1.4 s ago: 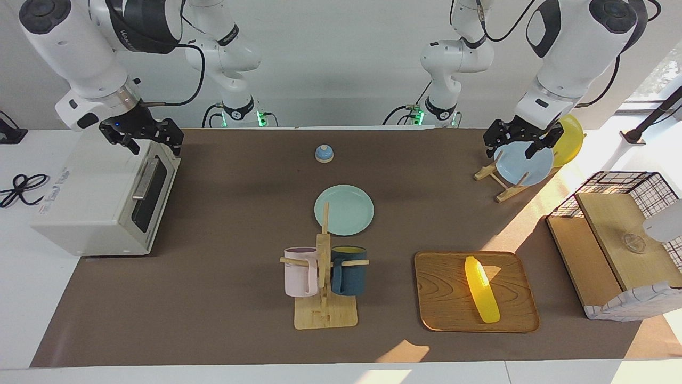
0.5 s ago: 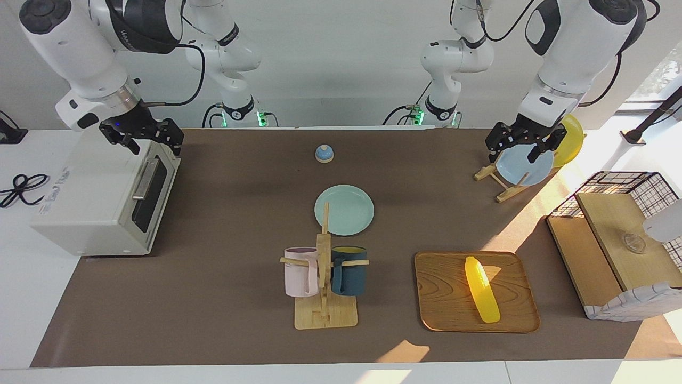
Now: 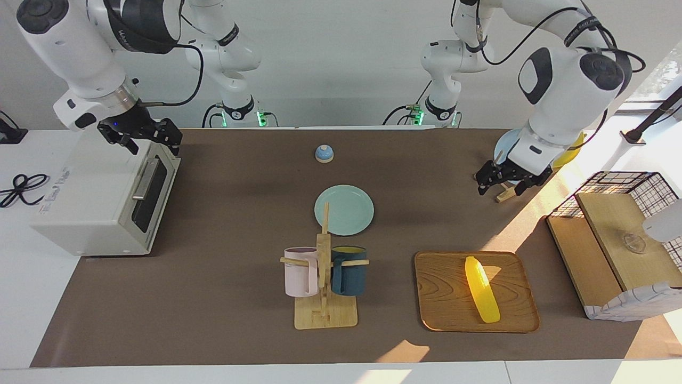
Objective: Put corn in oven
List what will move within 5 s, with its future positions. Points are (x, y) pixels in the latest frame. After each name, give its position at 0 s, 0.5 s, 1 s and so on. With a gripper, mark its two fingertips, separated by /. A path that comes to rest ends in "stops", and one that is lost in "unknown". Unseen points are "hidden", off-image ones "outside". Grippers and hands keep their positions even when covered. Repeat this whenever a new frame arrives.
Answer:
yellow corn cob: (482, 289) (482, 289) (482, 289) (482, 289) (482, 290) (481, 284) (473, 237) (434, 211) (362, 207) (349, 209) (345, 210)
oven door with glass window: (150, 194) (150, 194) (150, 194) (150, 194) (150, 194) (152, 195) (164, 197) (176, 203) (184, 209) stops
robot's left gripper: (484, 193)/(518, 192) (471, 253)/(503, 253) (471, 283)/(503, 284) (467, 291)/(499, 292) (472, 293)/(496, 294) (473, 292)/(492, 293) (467, 239)/(488, 240) (399, 212)/(418, 213) (346, 205)/(363, 207) (337, 211)/(353, 212) (335, 209)/(363, 211)
robot's right gripper: (136, 151)/(174, 152) (140, 156)/(172, 157) (160, 183)/(163, 183) (149, 181)/(150, 181) (148, 177)/(148, 177) (153, 179)/(153, 179) (184, 188)/(184, 188) (212, 208)/(213, 208) (217, 214)/(218, 214) (220, 217)/(220, 217) (208, 219)/(224, 218)

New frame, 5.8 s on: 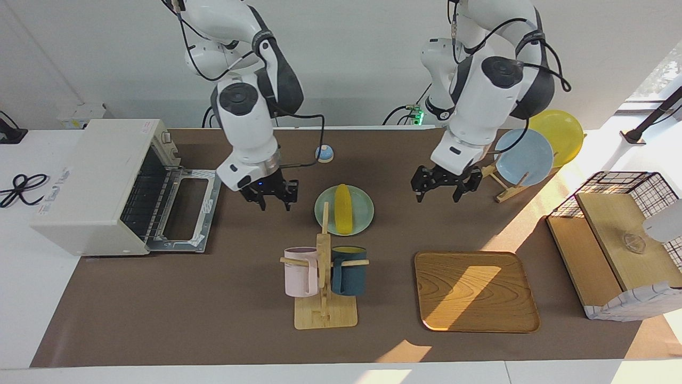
yellow corn cob: (343, 209) (343, 209) (343, 209) (343, 209) (340, 208) (339, 208) (319, 207) (286, 206) (243, 204) (168, 202) (147, 199)
pale green plate: (344, 210) (344, 210) (344, 210) (344, 210) (342, 210) (341, 209) (322, 208) (289, 207) (247, 205) (171, 202) (148, 199)
robot's left gripper: (422, 200)/(455, 200) (479, 164)/(514, 164) (477, 146)/(511, 146) (480, 152)/(515, 153) (478, 152)/(513, 154) (481, 152)/(516, 154) stops
robot's right gripper: (264, 209)/(287, 209) (339, 215)/(362, 218) (360, 220)/(382, 221) (367, 213)/(374, 213) (371, 212)/(372, 212) (370, 213)/(371, 213) (368, 213)/(370, 213) (342, 205)/(343, 205) (257, 207)/(258, 207) (195, 196)/(195, 197) (179, 198)/(180, 199)

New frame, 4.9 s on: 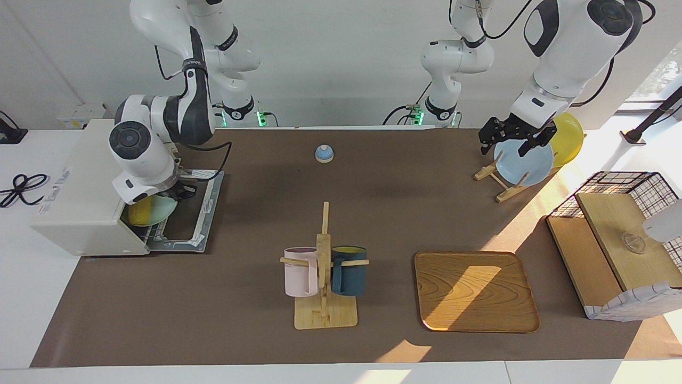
oven door with glass window: (185, 210) (185, 210) (185, 210) (185, 210) (185, 210) (176, 205) (159, 197) (151, 194) stops
robot's right gripper: (177, 199)/(178, 199) (176, 197)/(185, 198) (201, 206)/(201, 206) (223, 216)/(224, 216) (216, 216)/(216, 216) (206, 208)/(207, 208) (148, 183)/(148, 183) (142, 176)/(163, 177) (140, 154)/(180, 153) (143, 152)/(183, 150) (144, 150)/(184, 149)

